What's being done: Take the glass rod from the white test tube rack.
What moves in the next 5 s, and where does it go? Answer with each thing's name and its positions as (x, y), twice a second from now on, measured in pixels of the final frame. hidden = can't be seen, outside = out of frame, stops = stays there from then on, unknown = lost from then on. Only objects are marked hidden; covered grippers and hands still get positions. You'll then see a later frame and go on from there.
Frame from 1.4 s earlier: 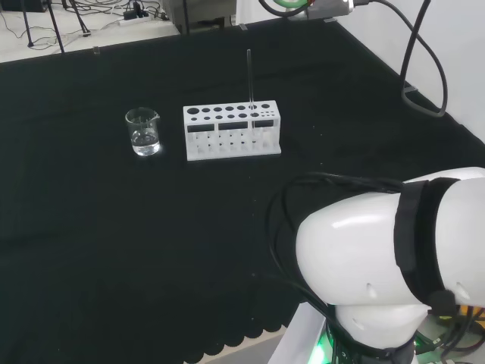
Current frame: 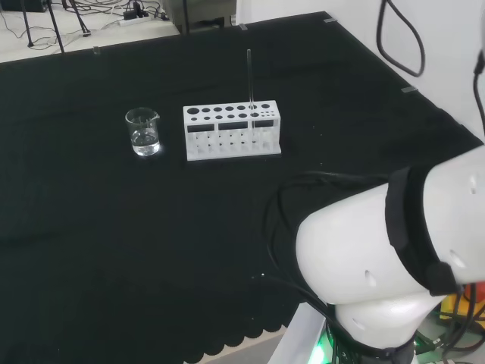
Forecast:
robot's hand: outside outside outside outside outside (245, 6) (245, 20) (249, 33) (260, 57) (262, 61) (260, 62)

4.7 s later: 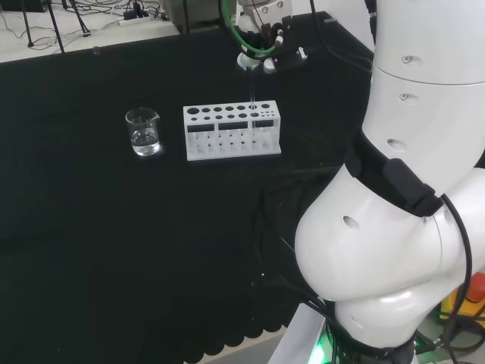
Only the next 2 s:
clear glass rod: (252, 97) (253, 98) (253, 82) (252, 55) (251, 34)
robot's hand: (254, 57) (260, 64) (260, 54) (275, 30) outside

